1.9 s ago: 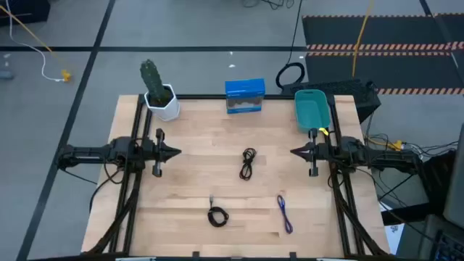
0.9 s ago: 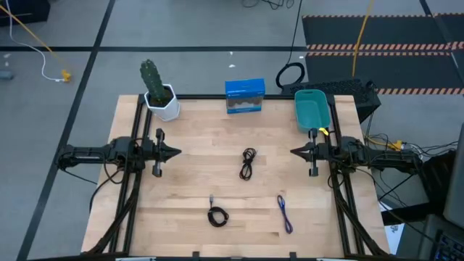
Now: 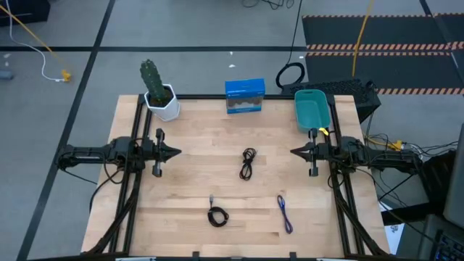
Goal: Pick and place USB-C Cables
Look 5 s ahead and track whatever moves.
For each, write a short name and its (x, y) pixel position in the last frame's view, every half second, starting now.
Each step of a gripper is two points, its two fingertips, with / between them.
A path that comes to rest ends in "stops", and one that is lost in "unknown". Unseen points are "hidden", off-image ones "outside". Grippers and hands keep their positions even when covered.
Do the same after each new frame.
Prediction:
robot's left gripper: (181, 152)/(181, 152) (181, 152)/(181, 152) (181, 152)/(181, 152) (174, 145)/(174, 145) (157, 127)/(157, 127) (149, 120)/(149, 120) (145, 117)/(145, 117) (153, 121)/(153, 122) (162, 124)/(162, 124) (170, 126)/(170, 126) (181, 130)/(181, 130)
robot's right gripper: (290, 152)/(290, 152) (290, 152)/(290, 152) (290, 152)/(290, 152) (290, 152)/(290, 152) (290, 152)/(290, 152) (290, 152)/(290, 152) (290, 151)/(290, 151) (290, 151)/(290, 151) (297, 146)/(297, 146) (310, 131)/(310, 131) (308, 119)/(308, 119)

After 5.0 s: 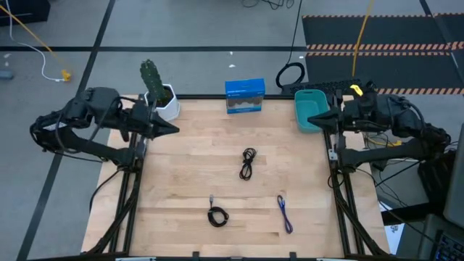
black coiled USB cable: (218, 215) (218, 215) (218, 215) (218, 215) hidden (218, 215) (218, 215) (217, 215) (215, 217) (215, 216) (222, 205)
robot's left gripper: (181, 130)/(181, 130) (194, 139)/(194, 140) (205, 168)/(205, 168) (216, 199)/(215, 203) (217, 218)/(216, 224) (215, 224)/(214, 229) (218, 218)/(215, 228) (218, 219)/(214, 231) (216, 220)/(214, 226) (215, 223)/(215, 224) (222, 214)/(222, 216)
robot's right gripper: (308, 119)/(308, 119) (307, 117)/(307, 117) (304, 118)/(304, 118) (299, 121)/(299, 121) (294, 126)/(294, 126) (293, 135)/(293, 135) (293, 137)/(293, 137) (293, 137)/(293, 137) (293, 137)/(293, 137) (289, 139)/(289, 139) (284, 145)/(284, 145)

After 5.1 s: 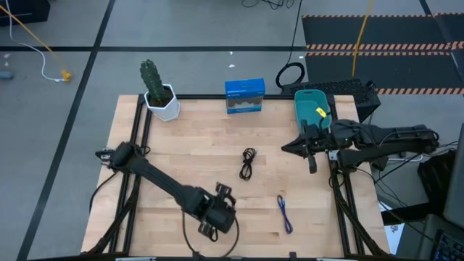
black coiled USB cable: (223, 202) (223, 186) (223, 170) (226, 158) (240, 165) (249, 168) (250, 158) stops
robot's left gripper: (225, 209)/(224, 210) (226, 171)/(226, 173) (222, 165)/(222, 167) (229, 168)/(228, 169) (242, 173)/(242, 175) (253, 176)/(252, 178) (254, 167)/(254, 169) (254, 165)/(254, 167) (254, 167)/(253, 169) (254, 167)/(253, 169) (253, 163)/(250, 173)
robot's right gripper: (282, 149)/(282, 149) (279, 160)/(279, 160) (277, 156)/(277, 156) (270, 154)/(270, 154) (266, 155)/(266, 155) (263, 161)/(263, 153) (258, 159)/(259, 146) (253, 153)/(255, 140) (250, 151)/(252, 142) (251, 148)/(251, 146) (252, 146)/(252, 144)

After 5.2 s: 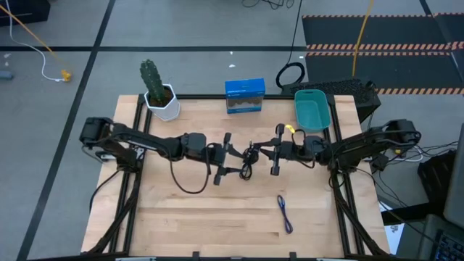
black coiled USB cable: (251, 155) (251, 154) (251, 153) (266, 140) (286, 130) (299, 124) (303, 113) (307, 103) (307, 102) (307, 102) (309, 109)
robot's left gripper: (247, 161)/(245, 172) (235, 155)/(234, 167) (224, 154)/(224, 165) stops
robot's right gripper: (254, 145)/(254, 143) (254, 145)/(254, 144) (250, 146)/(250, 145) (266, 129)/(266, 128) (292, 126)/(292, 125) (302, 121)/(302, 120) (309, 110)/(310, 109) (312, 96)/(313, 96) (310, 97)/(311, 97) (311, 98)/(312, 98) (312, 106)/(313, 105)

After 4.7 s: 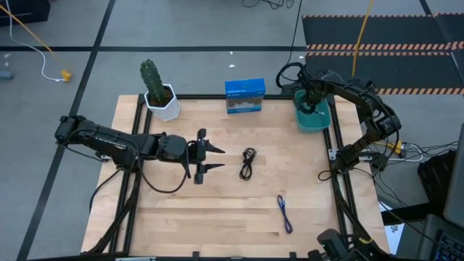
robot's left gripper: (225, 153)/(225, 164) (225, 153)/(225, 164) (225, 153)/(225, 164) (225, 153)/(225, 164) (226, 152)/(225, 164) (226, 152)/(225, 164) (226, 153)/(225, 165) (224, 163)/(223, 175) (229, 174)/(228, 185) (229, 180)/(228, 192) (229, 181)/(228, 193)
robot's right gripper: (311, 102)/(312, 101) (311, 106)/(313, 105) (309, 108)/(315, 105) (307, 114)/(314, 110) (301, 134)/(307, 129) (297, 160)/(303, 154) (295, 189)/(302, 184) (284, 210)/(291, 205) (281, 213)/(287, 209) (281, 213)/(284, 210) (282, 211)/(282, 211)

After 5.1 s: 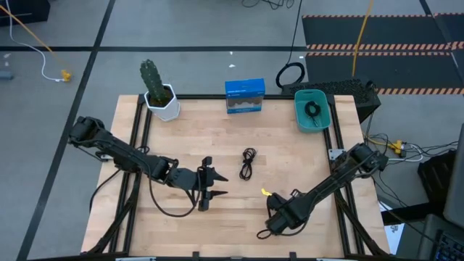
blue bundled USB cable: hidden hidden (286, 196) (290, 181) (291, 167) (290, 147) (291, 133) (295, 125) (300, 116) (308, 107) (310, 100)
robot's left gripper: (229, 181)/(228, 193) (229, 181)/(228, 193) (230, 175)/(230, 187) (232, 167)/(232, 178) (232, 165)/(232, 176) (232, 163)/(232, 174) stops
robot's right gripper: (282, 211)/(282, 211) (280, 210)/(281, 209) (282, 196)/(282, 195) (288, 179)/(288, 178) (286, 168)/(286, 167) (289, 144)/(289, 144) (289, 133)/(290, 133) (289, 128)/(289, 128) (298, 114)/(299, 114) (307, 101)/(308, 100) (314, 97)/(315, 97)

